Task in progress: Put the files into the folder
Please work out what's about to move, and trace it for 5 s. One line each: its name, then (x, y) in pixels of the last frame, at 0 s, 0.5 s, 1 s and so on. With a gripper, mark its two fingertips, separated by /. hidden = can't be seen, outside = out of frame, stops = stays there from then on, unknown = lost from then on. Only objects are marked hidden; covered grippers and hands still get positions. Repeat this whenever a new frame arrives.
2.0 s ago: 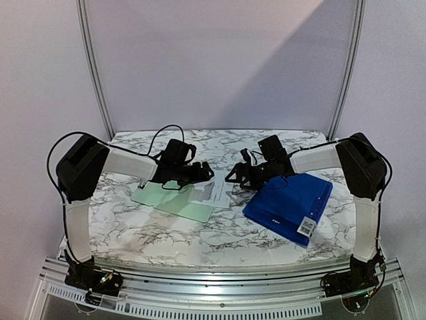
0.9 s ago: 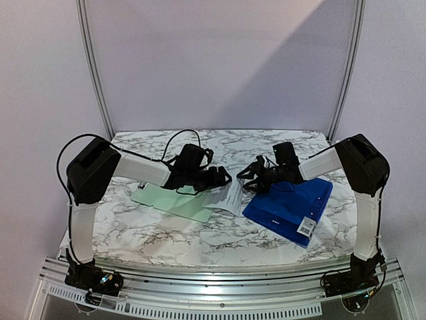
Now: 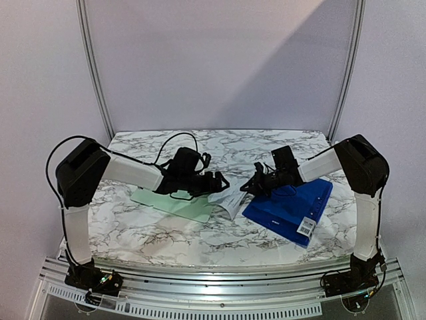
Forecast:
white written paper sheet: (228, 195) (227, 186) (224, 182) (222, 177) (218, 161) (219, 153) (222, 154) (230, 169) (236, 180) (238, 181) (241, 179)
robot's left gripper: (212, 189)/(229, 185) (198, 179)/(214, 175) (204, 177)/(215, 173) (215, 169)/(215, 169) (210, 151)/(210, 151) (207, 143)/(207, 143) (207, 144)/(207, 144) (182, 160)/(197, 154) (147, 171)/(167, 171) (133, 183)/(151, 183) (139, 185)/(147, 185)
robot's right gripper: (241, 189)/(241, 189) (239, 175)/(239, 175) (235, 166)/(236, 167) (234, 165)/(235, 167) (236, 164)/(240, 170) (244, 149)/(239, 153) (239, 154)/(239, 154) (239, 163)/(239, 163) (241, 174)/(242, 174) (245, 177)/(245, 177) (246, 175)/(246, 175)

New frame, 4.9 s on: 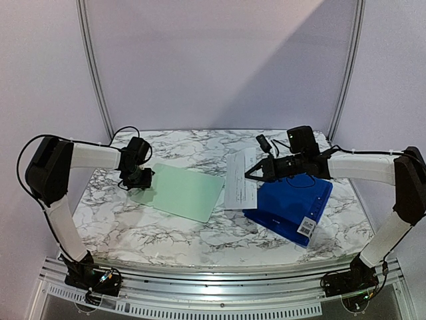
white written paper sheet: (241, 180) (240, 176) (241, 173) (241, 172) (240, 172) (240, 172) (239, 173) (238, 174) (235, 174) (227, 178) (216, 184)
light green clipboard: (180, 191) (183, 190) (194, 202) (207, 211) stops
robot's left gripper: (139, 185)/(148, 185) (144, 189)/(148, 189) (153, 200)/(156, 200) (158, 215)/(167, 214) (159, 200)/(171, 200) (160, 203)/(173, 206) (164, 205)/(172, 206) stops
robot's right gripper: (246, 176)/(246, 176) (245, 172)/(246, 172) (247, 170)/(247, 170) (247, 168)/(247, 168) (247, 167)/(247, 167) (246, 167)/(247, 167) (246, 169)/(246, 169) (245, 170)/(245, 170) (242, 169)/(243, 169) (242, 168)/(242, 168) (222, 175)/(222, 175)

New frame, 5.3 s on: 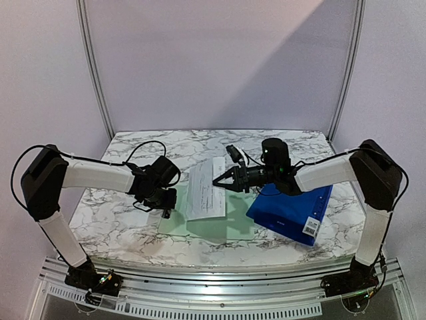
white written paper sheet: (206, 190) (197, 209) (194, 211) (193, 211) (192, 210) (192, 208) (191, 208) (189, 209) stops
robot's right gripper: (214, 183)/(214, 183) (206, 201)/(206, 201) (207, 208)/(207, 208) (207, 208)/(207, 208) (207, 207)/(207, 207) (206, 206)/(206, 206) (205, 207)/(205, 207) (202, 207)/(203, 207) stops

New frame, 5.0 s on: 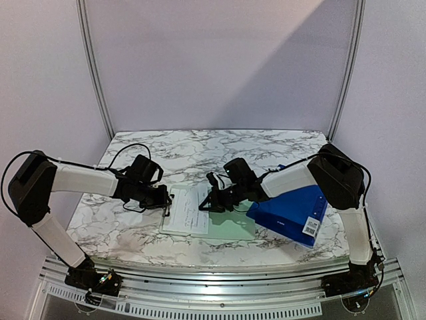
robot's left gripper: (168, 204)/(171, 203) (168, 204)/(171, 203) (167, 205)/(174, 204) (166, 205)/(176, 203) (161, 205)/(173, 203) (153, 200)/(172, 197) (146, 190)/(168, 188) stops
robot's right gripper: (200, 209)/(200, 209) (200, 208)/(200, 209) (200, 208)/(200, 209) (200, 209)/(200, 209) (200, 209)/(200, 209) (201, 206)/(205, 207) (206, 202)/(222, 200) (202, 211)/(216, 205) (204, 245)/(213, 237) (249, 249)/(262, 237) (253, 243)/(265, 233)

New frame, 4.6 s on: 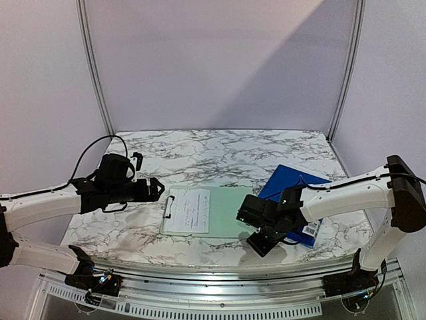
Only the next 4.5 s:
white written paper sheet: (188, 210) (187, 210) (179, 207) (155, 198) (151, 197) stops
light green clipboard: (209, 211) (208, 211) (200, 208) (176, 199) (172, 197) stops
robot's left gripper: (142, 189)/(164, 188) (143, 189)/(165, 188) (143, 190)/(165, 188) (141, 189)/(162, 188) (137, 178)/(159, 176) (132, 147)/(156, 145) (125, 137)/(151, 135) (122, 132)/(149, 130) (99, 139)/(127, 133) (97, 140)/(125, 134)
robot's right gripper: (254, 248)/(268, 235) (251, 242)/(262, 232) (238, 235)/(248, 227) (209, 222)/(218, 215) (198, 198)/(208, 192) (222, 154)/(234, 150) (266, 149)/(278, 147) (265, 153)/(288, 152) (287, 156)/(311, 157) (291, 160)/(314, 163)

